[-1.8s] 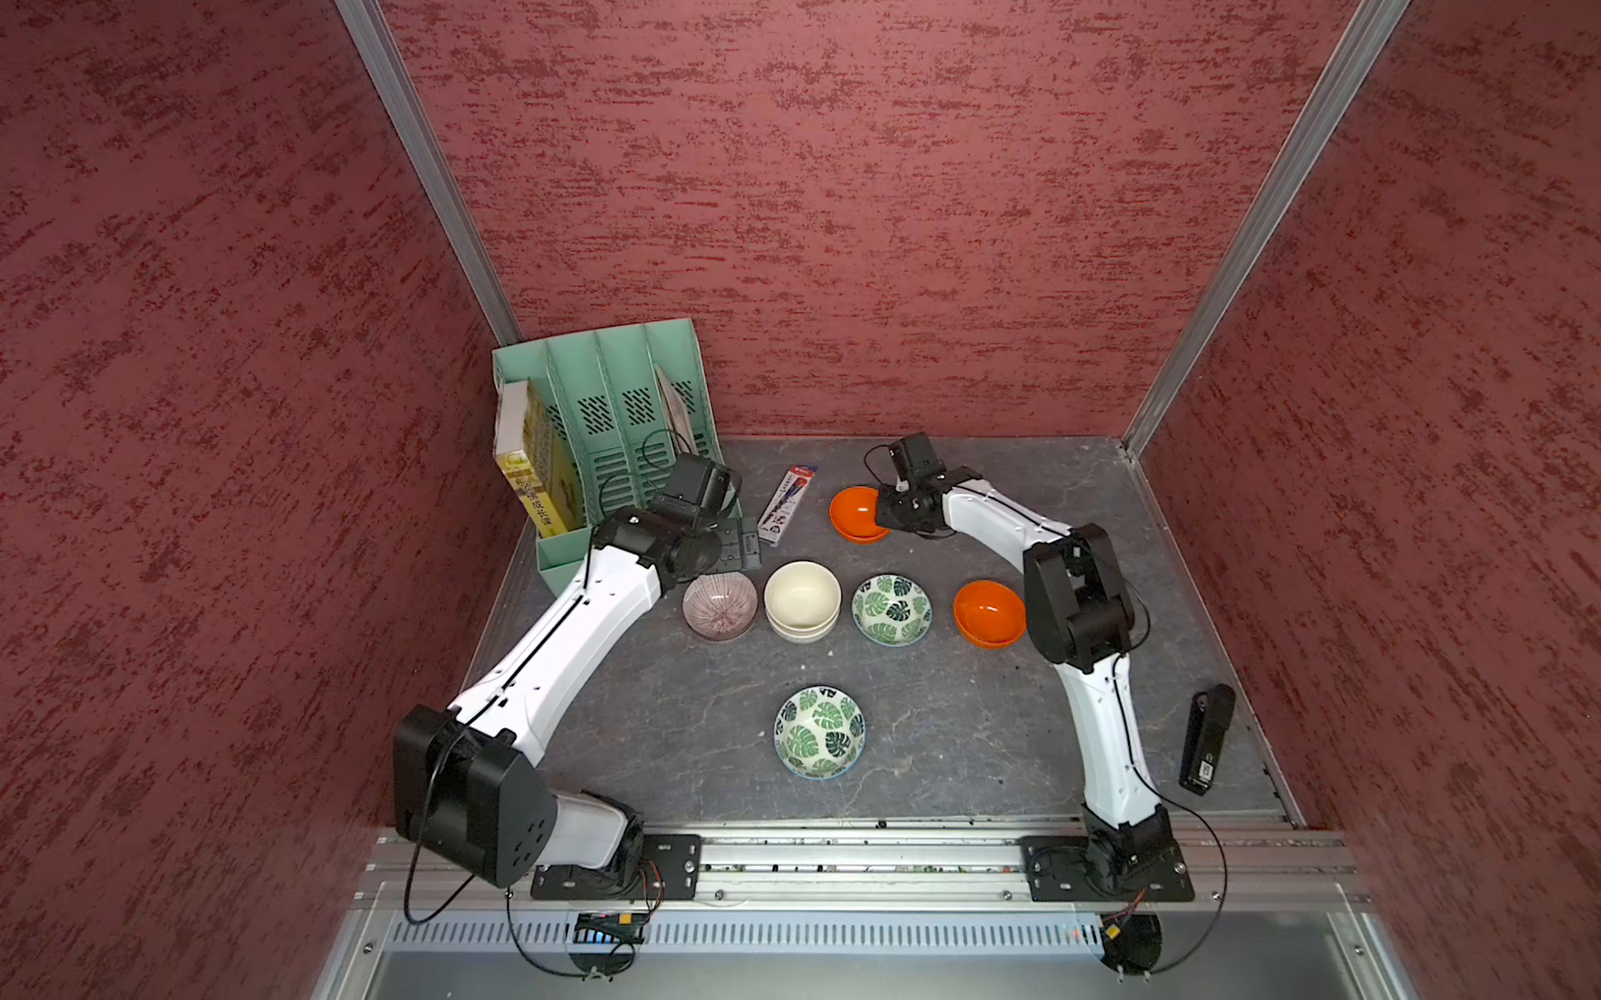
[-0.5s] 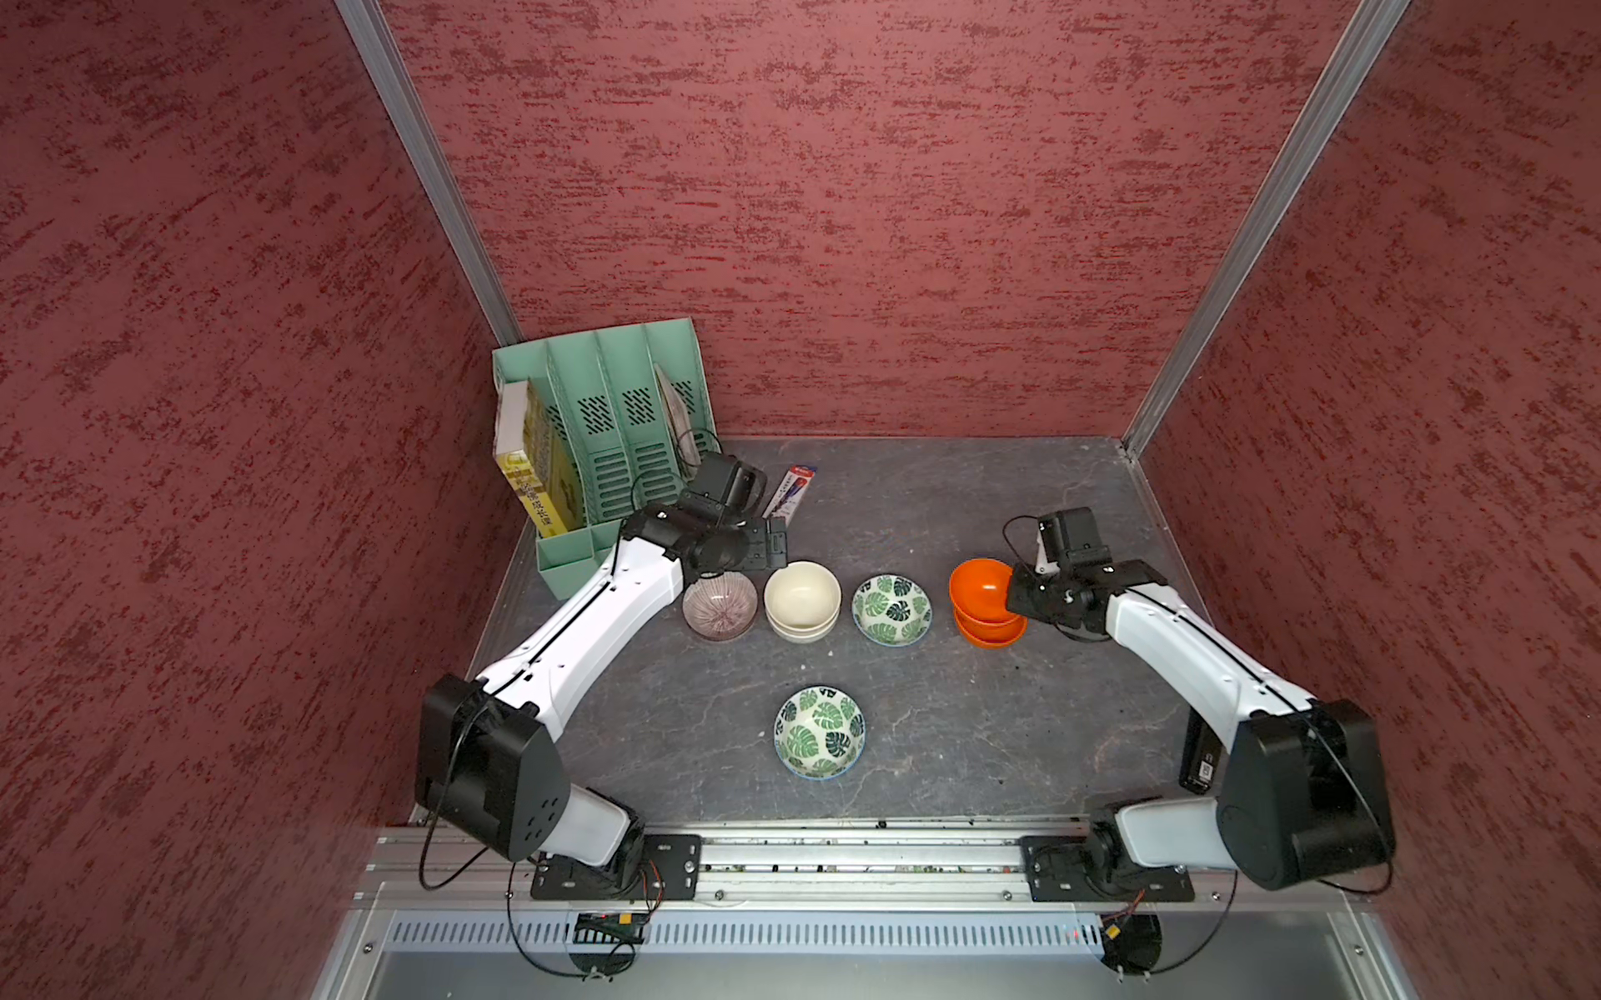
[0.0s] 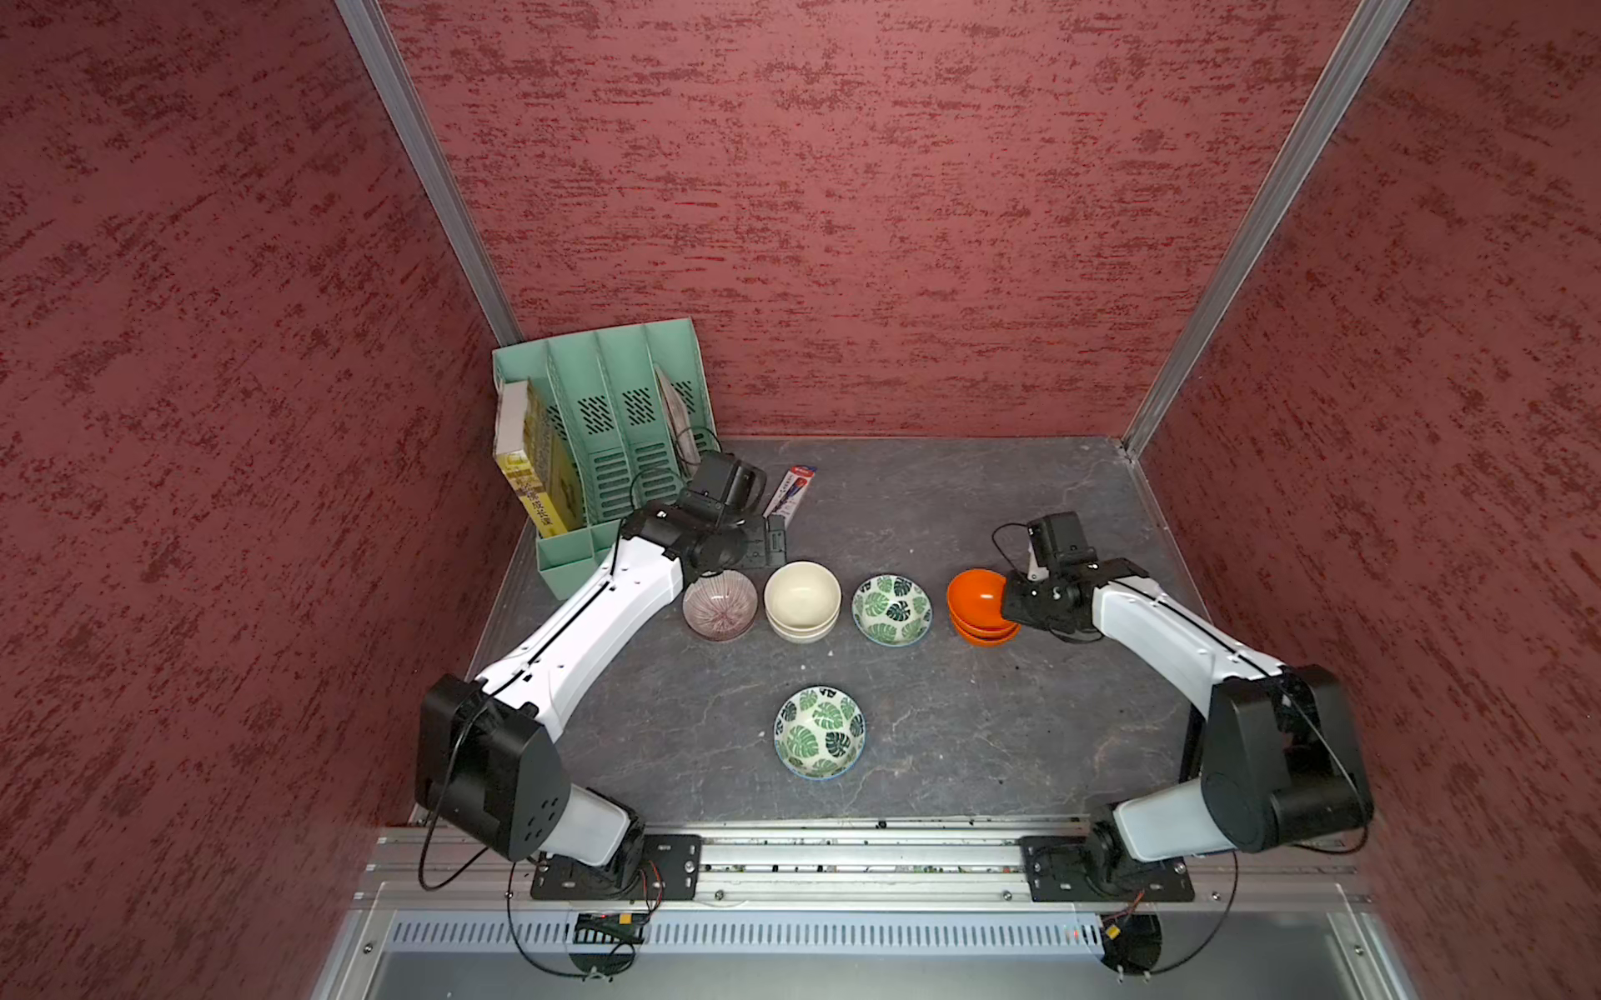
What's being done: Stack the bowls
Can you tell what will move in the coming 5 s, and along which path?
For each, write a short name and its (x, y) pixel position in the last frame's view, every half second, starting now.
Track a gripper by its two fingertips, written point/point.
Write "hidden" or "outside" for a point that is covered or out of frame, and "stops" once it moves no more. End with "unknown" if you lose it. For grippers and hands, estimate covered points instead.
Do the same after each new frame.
green leaf-patterned bowl: (818, 730) (818, 730) (818, 730) (818, 730) (818, 730) (818, 730) (818, 730) (833, 707) (858, 669) (883, 630) (892, 610)
robot's left gripper: (715, 548)/(779, 543) (716, 547)/(779, 542) (717, 547)/(781, 543) (716, 548)/(780, 544) (715, 549)/(779, 545) (700, 536)/(765, 531) (695, 534)/(760, 528) stops
robot's right gripper: (1013, 608)/(1019, 610) (1008, 604)/(1029, 609) (1015, 598)/(1035, 603) (1015, 608)/(1022, 610) (1006, 604)/(1030, 611) (930, 616)/(957, 612) (843, 701)/(869, 685) (840, 708)/(858, 697) (839, 701)/(842, 699) (903, 620)/(906, 620) (933, 599)/(935, 599)

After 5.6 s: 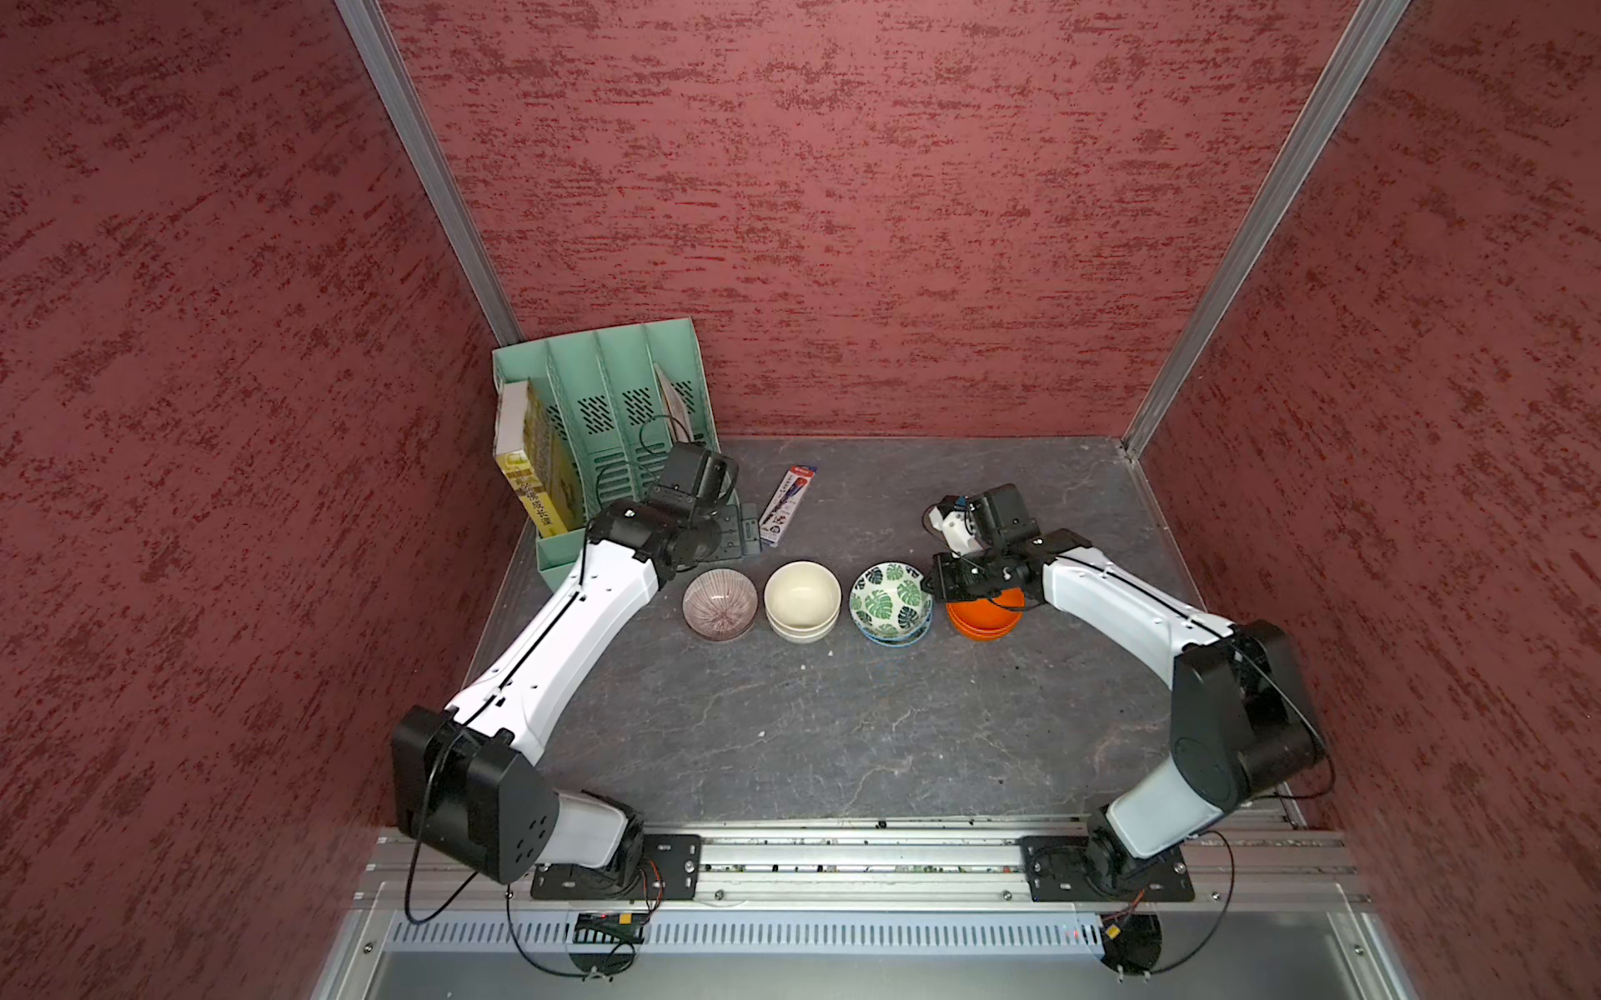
robot's right gripper: (924, 585)/(926, 585) (923, 589)/(926, 589) (921, 581)/(937, 580) (921, 571)/(931, 570) (922, 579)/(926, 578) (921, 582)/(925, 582) (922, 586)/(930, 584) (896, 625)/(902, 622) (894, 631)/(900, 629) (899, 616)/(910, 612) (992, 574)/(1012, 576)

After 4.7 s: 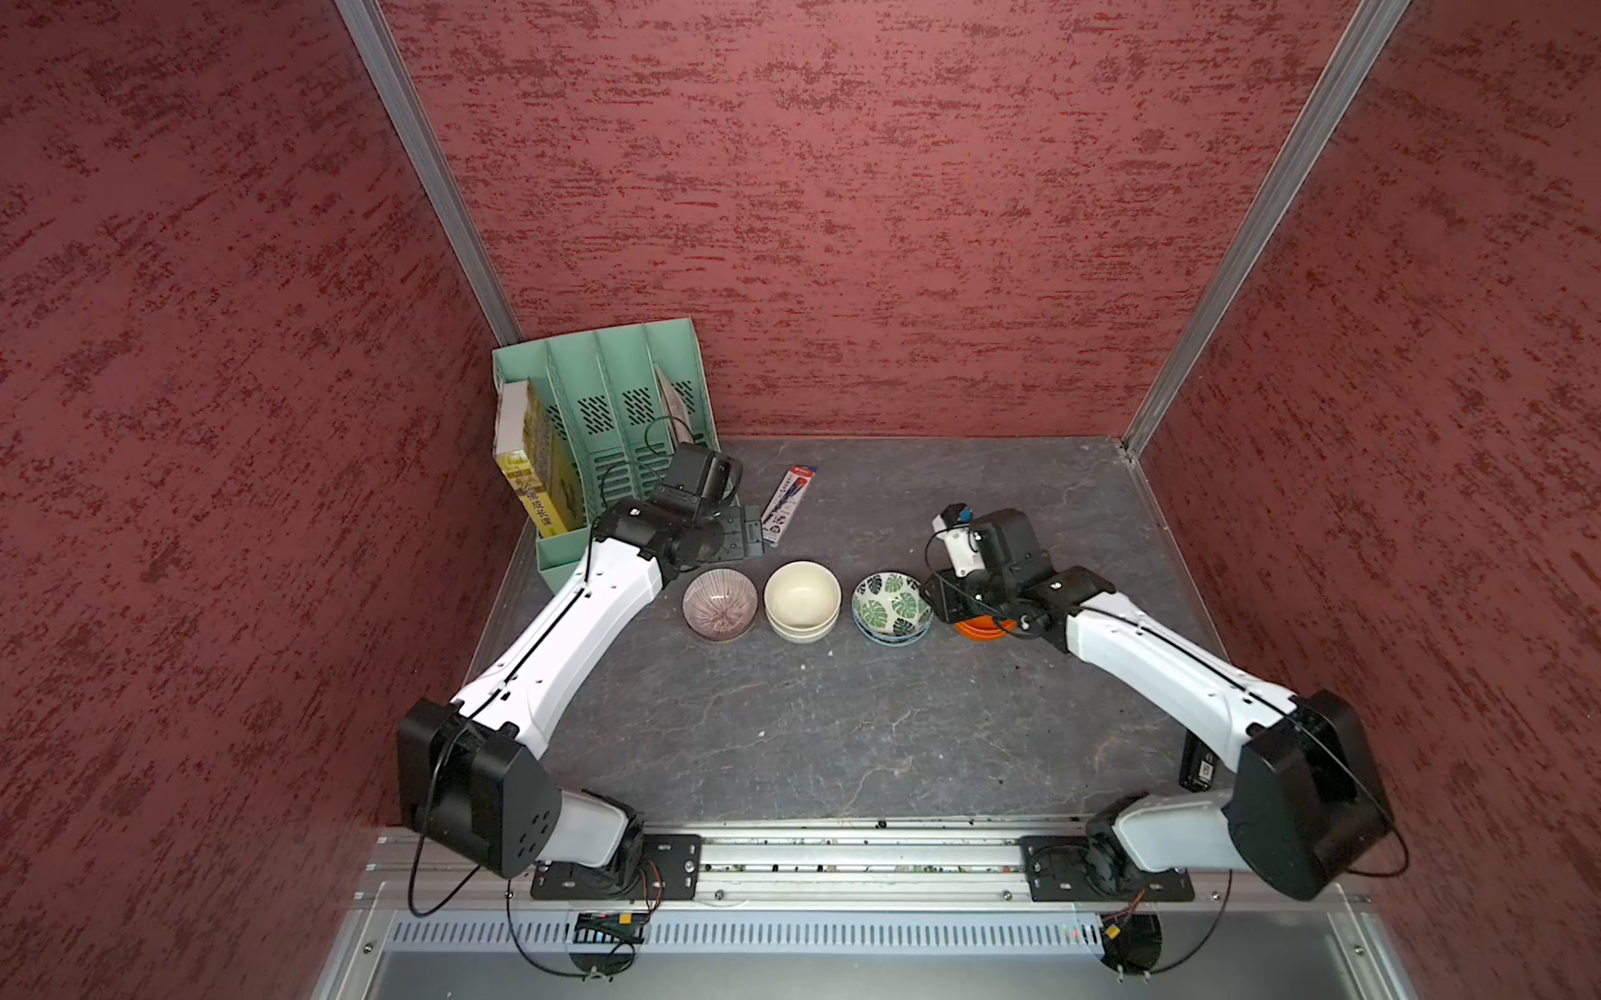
robot's left gripper: (688, 539)/(754, 532) (690, 539)/(755, 533) (690, 539)/(755, 533) (690, 539)/(755, 533) (690, 539)/(755, 533) (690, 539)/(755, 533) (692, 538)/(756, 532) (692, 537)/(757, 531) (690, 537)/(755, 530) (672, 534)/(735, 525) (629, 546)/(691, 532)
robot's right gripper: (922, 591)/(941, 587) (1007, 587)/(1026, 591) (1015, 603)/(1023, 606) (1016, 607)/(1020, 608) (1014, 607)/(1018, 607) (1018, 609)/(1021, 610) (1017, 602)/(1021, 602) (1016, 608)/(1021, 609) (1012, 601)/(1034, 605) (996, 565)/(1054, 574) (1027, 538)/(1090, 545)

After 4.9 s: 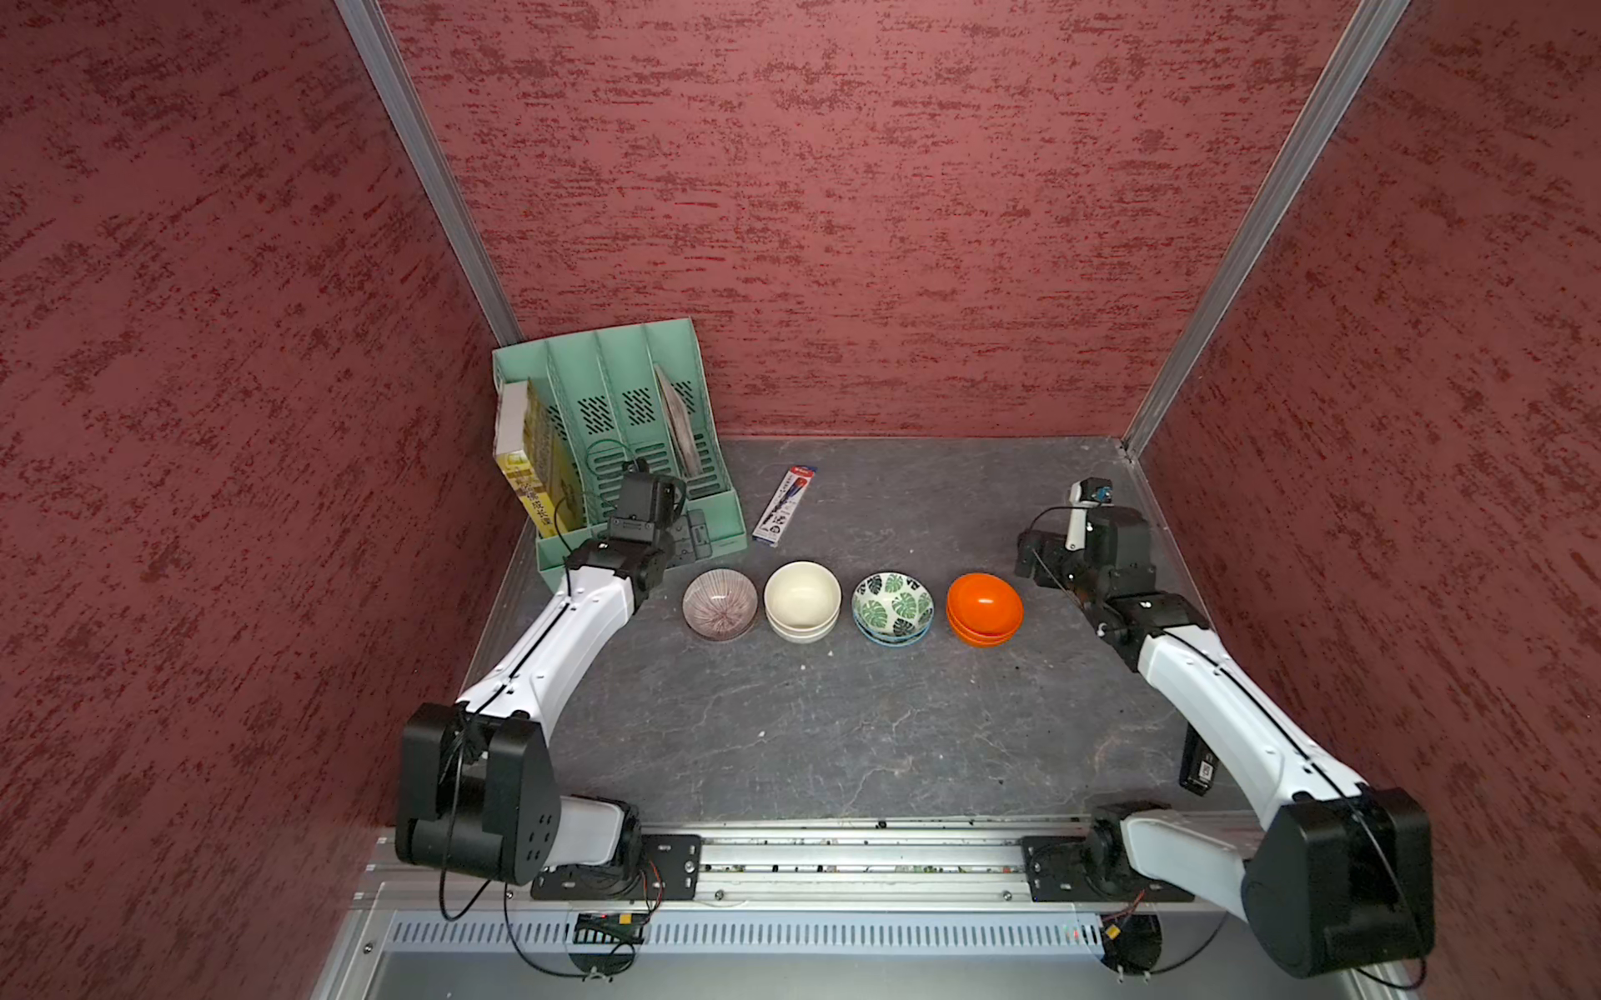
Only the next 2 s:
robot's left gripper: (632, 543)/(694, 529) (622, 567)/(684, 559) (604, 568)/(666, 554) (617, 568)/(678, 559) (624, 562)/(683, 557)

